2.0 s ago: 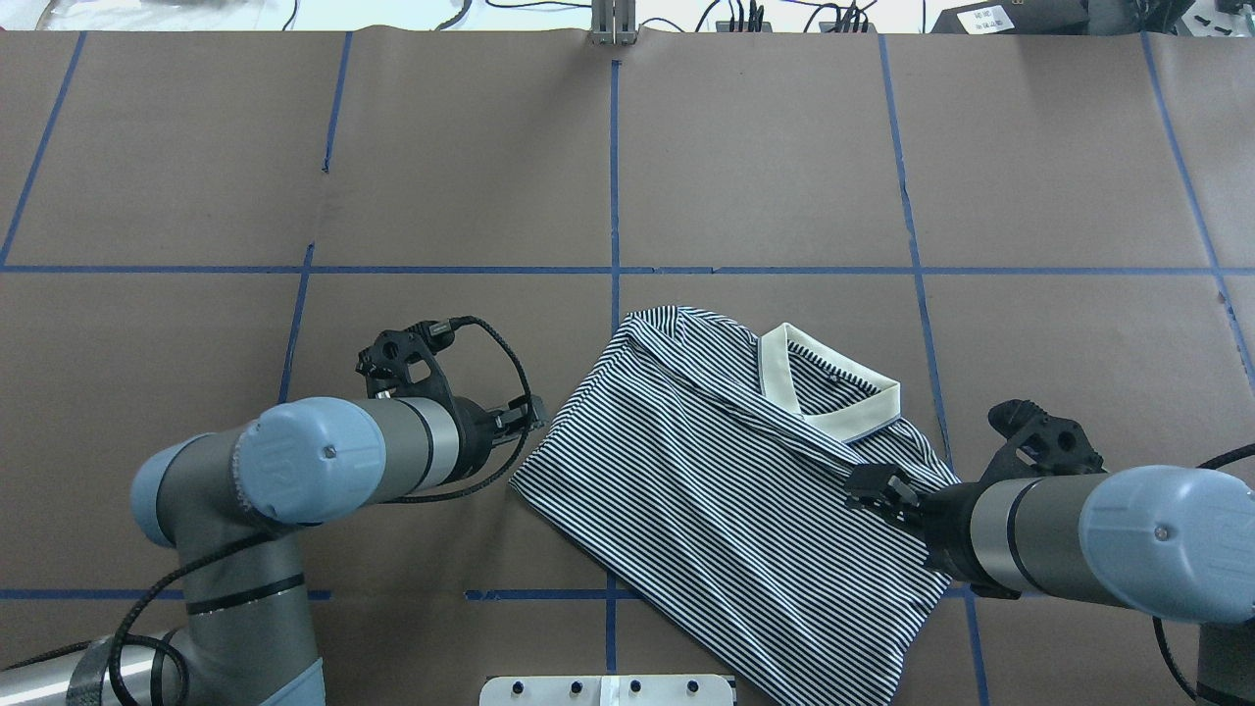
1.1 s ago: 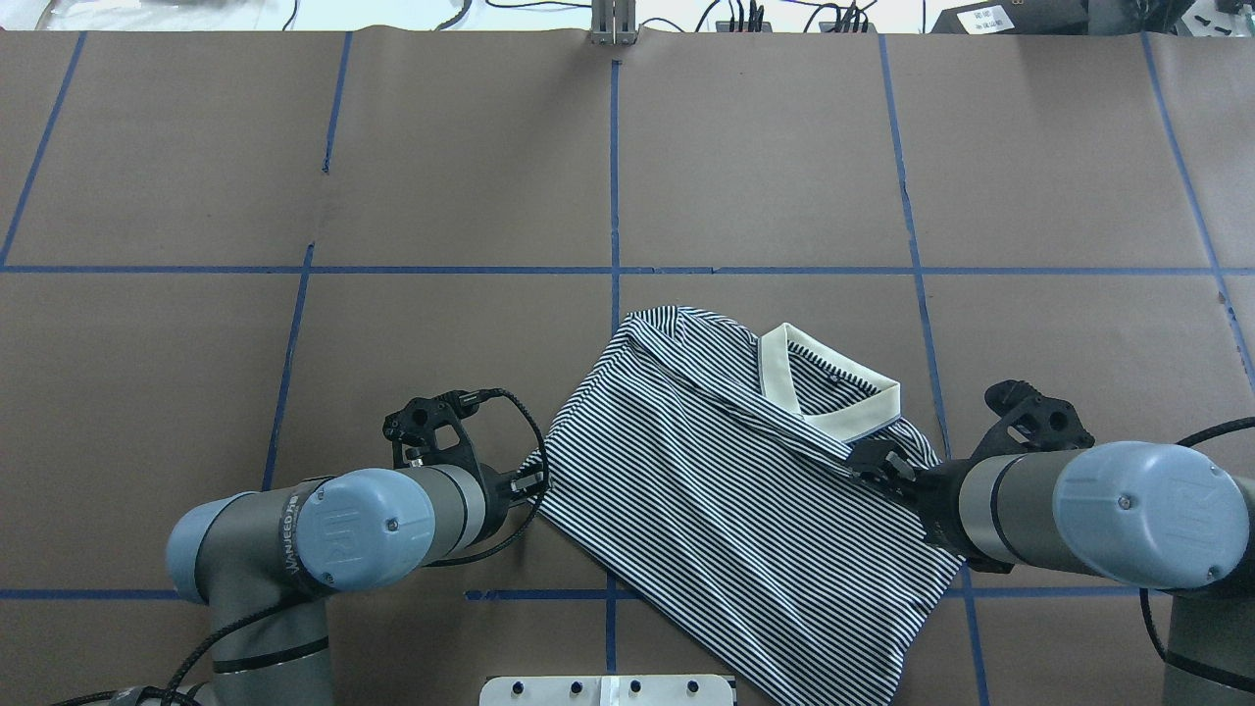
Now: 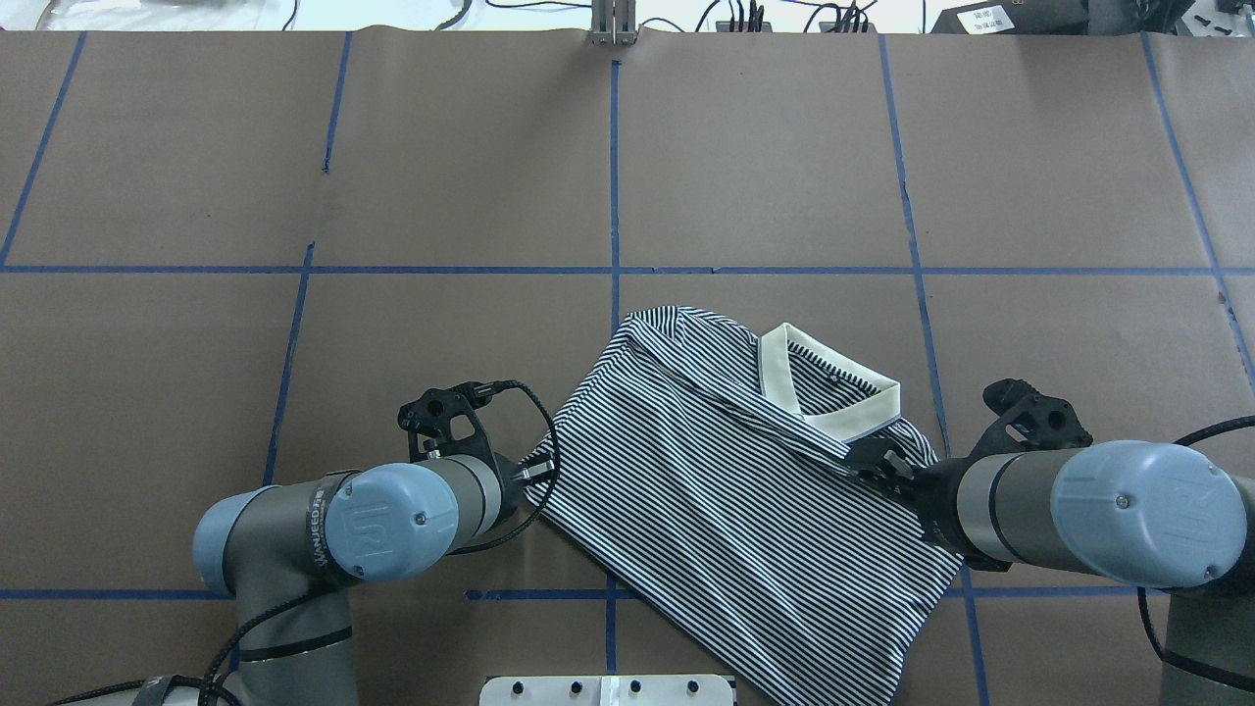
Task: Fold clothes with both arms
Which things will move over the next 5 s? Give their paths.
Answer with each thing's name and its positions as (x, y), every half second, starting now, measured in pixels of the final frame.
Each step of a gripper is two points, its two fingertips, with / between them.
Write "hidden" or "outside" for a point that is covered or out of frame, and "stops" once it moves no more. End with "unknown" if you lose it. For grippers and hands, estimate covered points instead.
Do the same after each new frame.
striped shirt with white collar: (737, 492) (715, 477) (650, 426) (612, 389) (597, 369) (581, 348) stops
robot's left gripper: (524, 474)/(531, 471) (497, 417)/(499, 417) (459, 279)/(461, 279) (469, 175)/(470, 175) (441, 163)/(466, 159) (362, 202)/(403, 195) (355, 211)/(396, 204) stops
robot's right gripper: (855, 474)/(923, 530) (852, 469)/(920, 526) (845, 450)/(911, 508) (797, 413)/(860, 474) (737, 375)/(797, 435) (667, 360)/(736, 394) (634, 377)/(705, 386) (635, 387)/(706, 385) (687, 382)/(757, 372) (751, 358)/(823, 343) (713, 324)/(785, 315)

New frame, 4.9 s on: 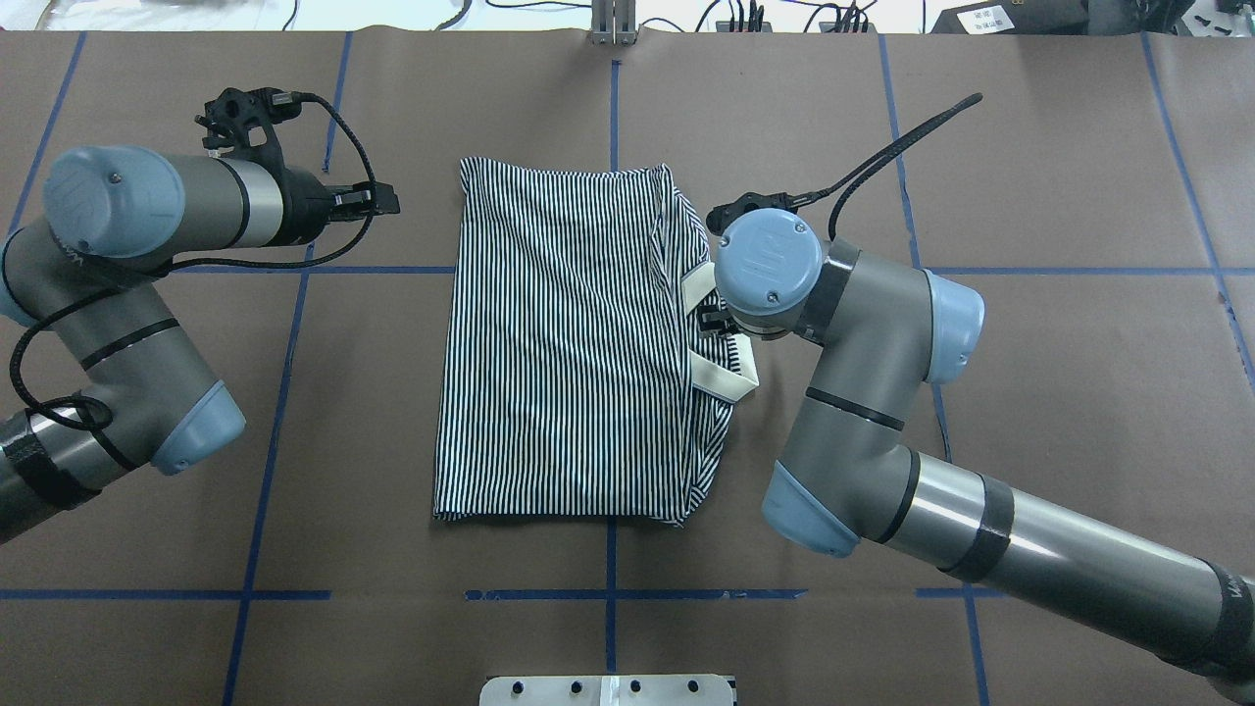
robot's right gripper: (728, 329)/(800, 317) (671, 303)/(742, 305) (646, 249)/(713, 254) (690, 237)/(756, 238) (688, 269)/(756, 283) (682, 369)/(722, 389) (665, 431)/(705, 458) (660, 469)/(704, 500) (665, 461)/(711, 494) (665, 460)/(713, 495) (669, 470)/(711, 501)

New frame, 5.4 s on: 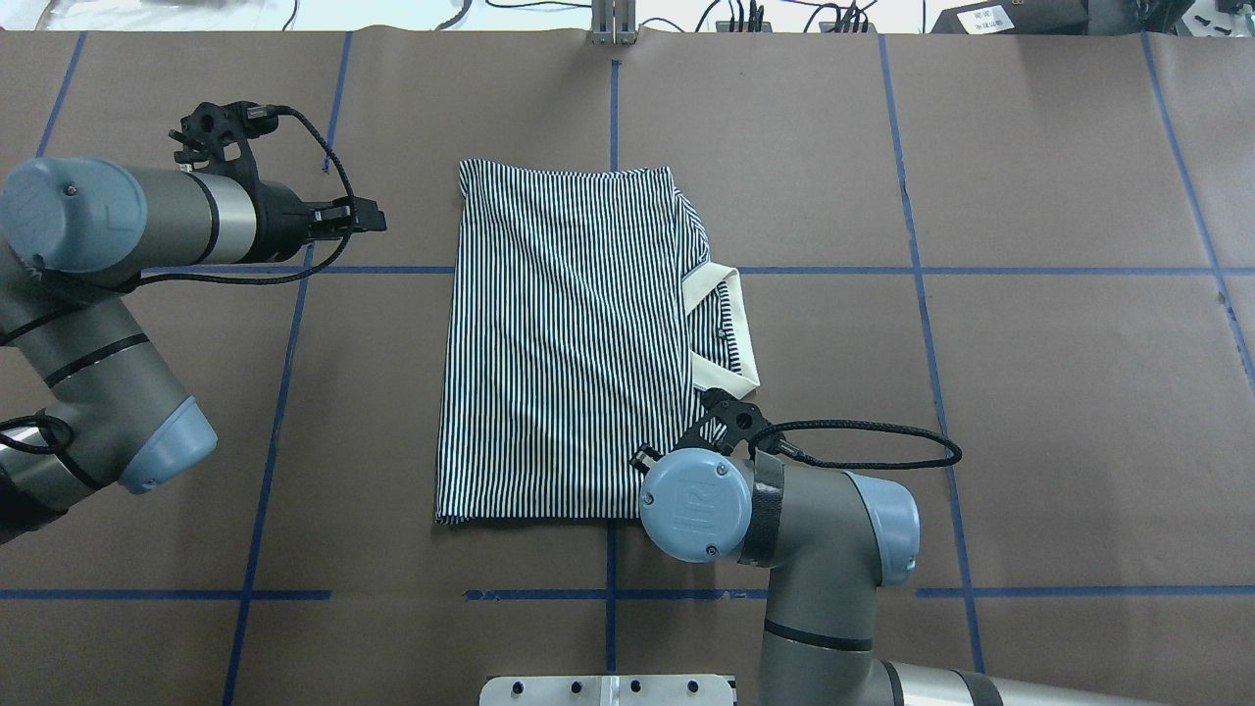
striped shirt with white collar: (578, 345) (582, 355) (582, 355) (582, 355) (582, 355) (582, 355) (582, 355) (582, 356) (582, 358) (586, 368) (594, 391)
robot's left gripper: (341, 230)/(384, 222) (341, 230)/(384, 221) (364, 256)/(406, 241) (434, 407)/(479, 382) (437, 489)/(475, 467) (438, 512)/(472, 494) (440, 527)/(471, 511) (441, 533)/(468, 520) (453, 530)/(457, 528) (460, 529)/(462, 528) (460, 537)/(463, 536)
robot's right gripper: (675, 479)/(702, 499) (677, 495)/(680, 497) (673, 487)/(676, 489) (679, 484)/(682, 487) (681, 484)/(685, 486) (680, 483)/(684, 486) (678, 483)/(682, 485) (678, 483)/(681, 485) (678, 482)/(682, 485) (681, 484)/(684, 487) (696, 507)/(700, 510)

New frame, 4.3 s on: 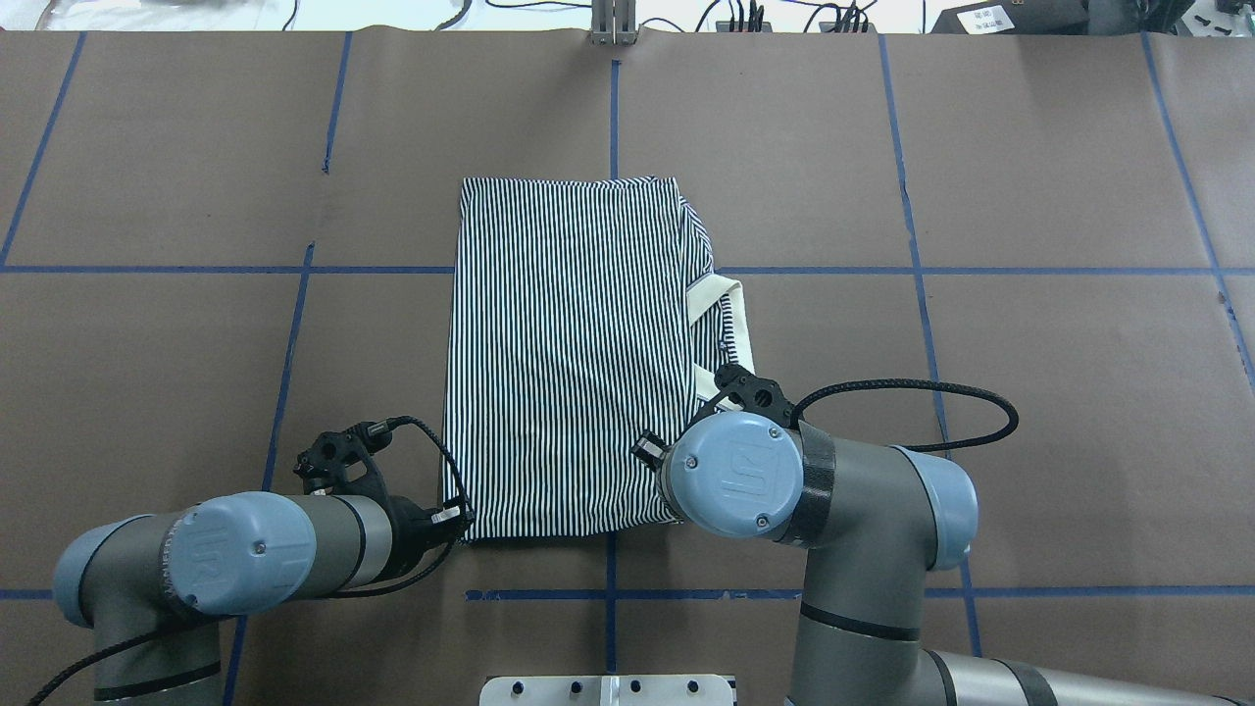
striped shirt with white collar: (582, 359) (590, 382) (598, 379) (601, 336) (598, 324) (595, 313) (590, 305) stops
robot's left gripper: (459, 529)/(461, 528) (460, 535)/(462, 533) (470, 496)/(472, 495) (479, 342)/(481, 341) (457, 266)/(459, 265) (456, 232)/(458, 231) (451, 202)/(455, 201) (452, 176)/(468, 171) (450, 156)/(459, 153) (431, 162)/(432, 162) (429, 165)/(429, 165)
robot's right gripper: (679, 481)/(682, 484) (695, 513)/(698, 515) (701, 436)/(704, 439) (682, 296)/(685, 300) (679, 244)/(681, 248) (671, 236)/(673, 239) (662, 195)/(678, 217) (664, 112)/(696, 161) (621, 202)/(649, 238) (594, 282)/(594, 282) (597, 274)/(597, 274)

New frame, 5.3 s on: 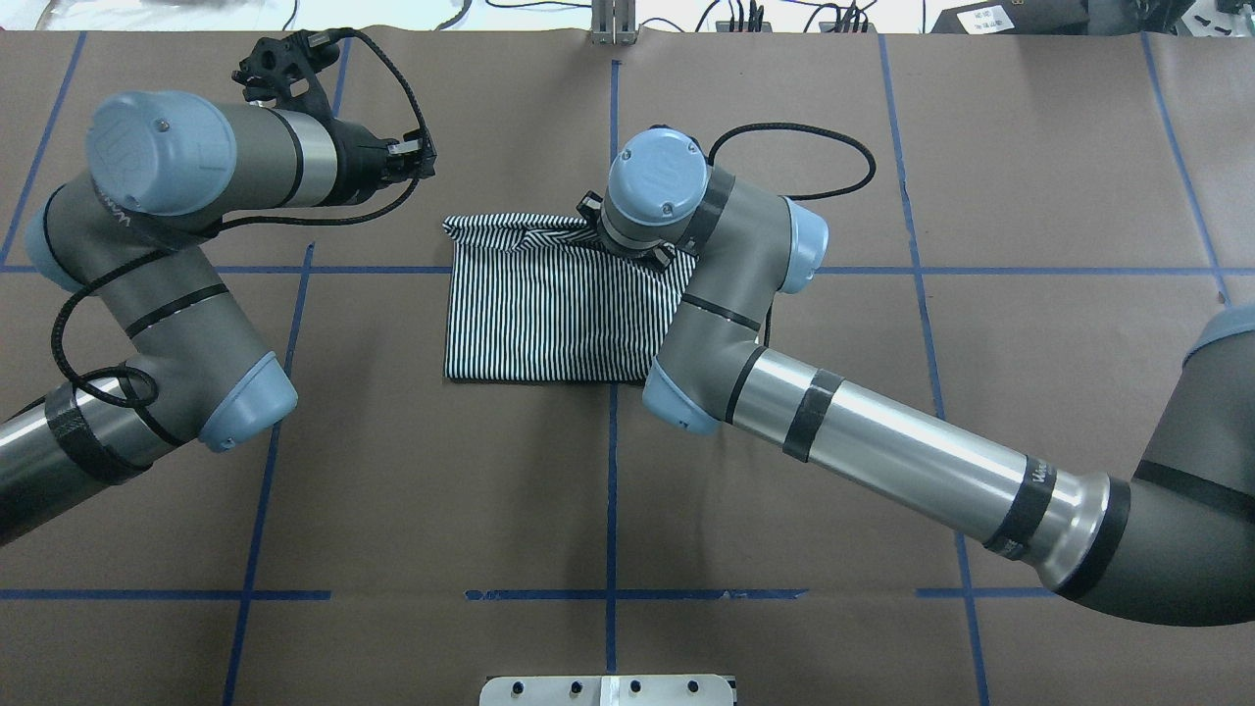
robot's left gripper: (429, 167)/(429, 167) (427, 175)/(428, 174) (498, 239)/(498, 239) (549, 250)/(550, 250) (539, 225)/(540, 225) (499, 140)/(499, 140) (417, 119)/(418, 119) (230, 122)/(231, 122) outside outside outside
robot's right gripper: (620, 244)/(620, 244) (667, 165)/(667, 165) (697, 111)/(697, 111) (752, 117)/(752, 117) (772, 134)/(772, 134) (779, 144)/(779, 144) (841, 154)/(841, 154) (1030, 157)/(1030, 157) outside outside outside

